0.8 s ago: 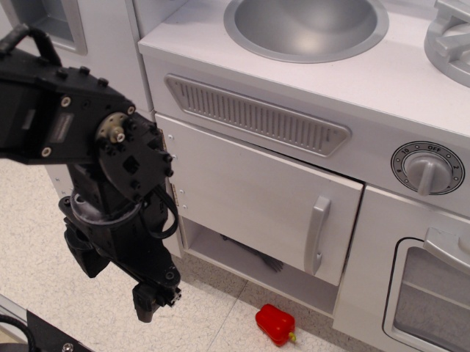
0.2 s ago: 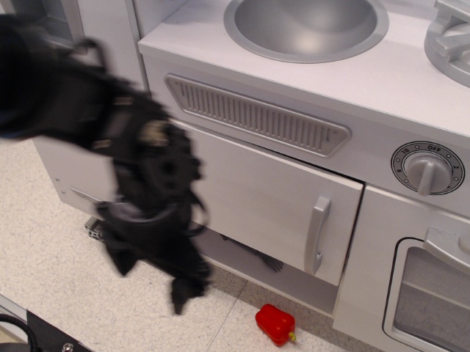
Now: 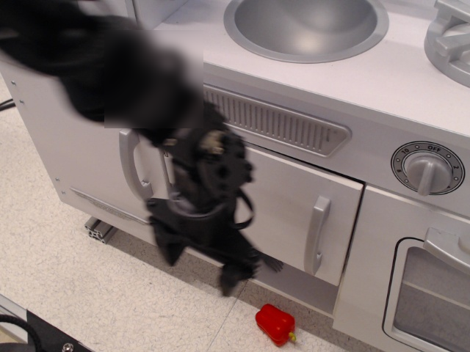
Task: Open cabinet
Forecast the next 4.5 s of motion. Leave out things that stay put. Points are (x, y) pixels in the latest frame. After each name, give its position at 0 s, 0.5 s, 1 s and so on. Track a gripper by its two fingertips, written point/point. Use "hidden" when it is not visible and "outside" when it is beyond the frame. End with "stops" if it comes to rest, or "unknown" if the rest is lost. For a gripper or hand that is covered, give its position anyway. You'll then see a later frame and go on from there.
white cabinet door: (256, 197) (256, 197) (256, 197) (256, 197) (250, 205) (245, 213) (245, 213) (241, 216) (235, 220) (221, 228)
black robot gripper: (171, 265)/(226, 296) (250, 236)/(301, 256) (273, 238)/(310, 252) (296, 239)/(319, 247) (269, 264)/(293, 277) (242, 278)/(273, 296) (260, 219)/(311, 240) (268, 203)/(325, 225) (269, 214)/(323, 236) (252, 232)/(303, 257)

